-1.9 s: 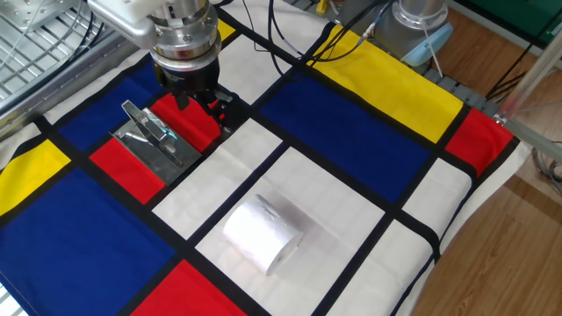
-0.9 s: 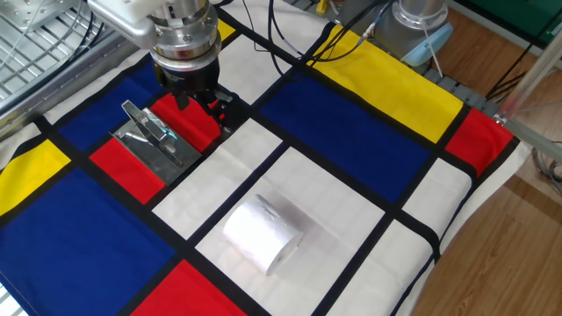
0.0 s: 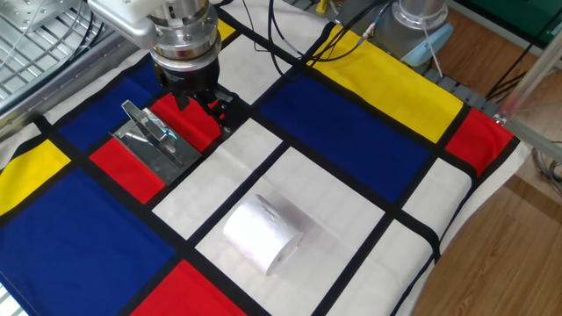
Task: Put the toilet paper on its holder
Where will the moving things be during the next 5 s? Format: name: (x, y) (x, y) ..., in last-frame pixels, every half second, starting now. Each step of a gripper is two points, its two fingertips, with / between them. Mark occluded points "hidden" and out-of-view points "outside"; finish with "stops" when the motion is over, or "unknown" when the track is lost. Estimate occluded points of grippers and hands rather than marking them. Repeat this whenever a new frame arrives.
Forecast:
black two-finger gripper: (182, 109)/(219, 127) (182, 110)/(218, 127) (183, 110)/(218, 126) (183, 110)/(218, 126) (194, 122)/(205, 130) (196, 125)/(203, 131) (196, 125)/(203, 131) (194, 125)/(201, 132) (194, 126)/(201, 132) (194, 126)/(201, 132) (194, 134)/(201, 140)

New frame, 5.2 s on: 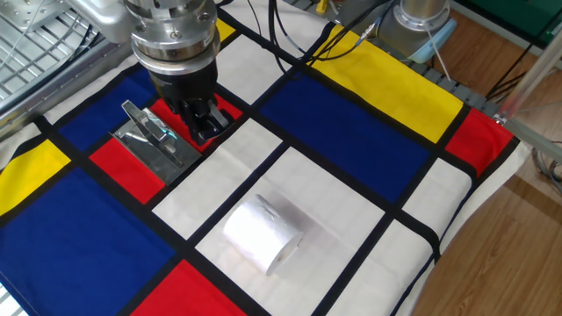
black two-finger gripper: (194, 139)/(201, 145) (197, 141)/(204, 147) (198, 150)/(205, 156) (200, 165)/(206, 171) (201, 180)/(207, 185) (201, 180)/(207, 185) (209, 186)/(215, 190) (222, 197)/(228, 201) (231, 202)/(237, 205) (242, 200)/(248, 202) (245, 208)/(254, 211)

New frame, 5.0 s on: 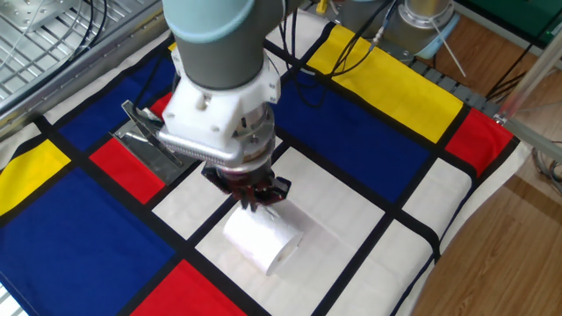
black two-finger gripper: (245, 208)/(254, 211) (227, 223)/(268, 225) (234, 237)/(282, 229) (236, 236)/(282, 222) (232, 233)/(272, 217) (230, 233)/(271, 213) (233, 237)/(277, 215) (236, 238)/(281, 212) (241, 238)/(285, 210) stops

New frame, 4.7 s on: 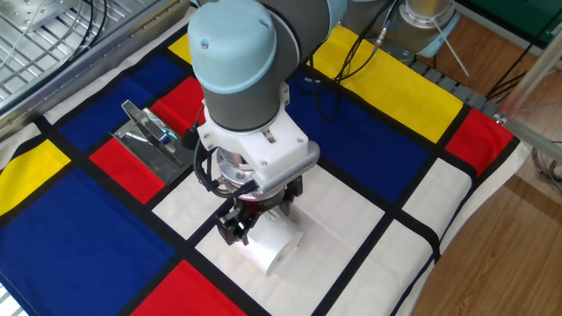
black two-finger gripper: (246, 244)/(287, 215) (241, 240)/(281, 211) (241, 242)/(283, 211) (242, 245)/(284, 212) (246, 252)/(287, 217) (249, 257)/(289, 221) (248, 252)/(288, 216) (248, 247)/(287, 211) (246, 248)/(285, 213) (243, 251)/(281, 215) (242, 256)/(281, 222)

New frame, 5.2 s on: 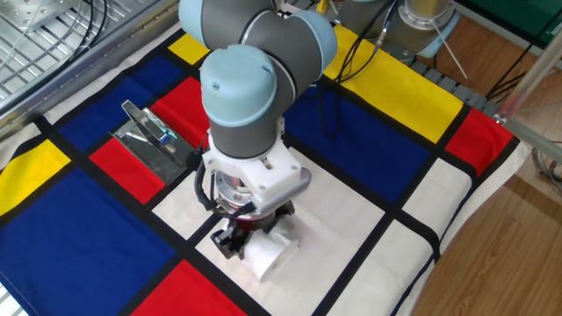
white toilet paper roll: (260, 243) (263, 238) (262, 232) (254, 223) (252, 221) (249, 220) (248, 219) (241, 217) (224, 208) (212, 200) (204, 197)
black two-finger gripper: (241, 258)/(281, 226) (248, 249)/(274, 225) (244, 242)/(270, 219) (236, 231)/(263, 211) (233, 230)/(260, 210) (230, 229)/(258, 208) (227, 227)/(256, 207) (221, 225)/(248, 203) (204, 214)/(229, 192) (192, 205)/(217, 183) (185, 201)/(210, 179)

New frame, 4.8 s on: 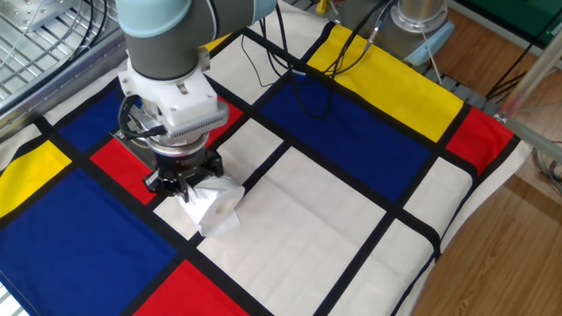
white toilet paper roll: (206, 198) (200, 195) (194, 192) (189, 189) (185, 186) (181, 183) (178, 178) (176, 175) stops
black two-finger gripper: (187, 202)/(212, 180) (181, 199)/(207, 178) (175, 196)/(201, 175) (170, 194)/(196, 173) (164, 192)/(191, 171) (160, 188)/(187, 168) (157, 183)/(184, 163) (155, 179)/(182, 160) stops

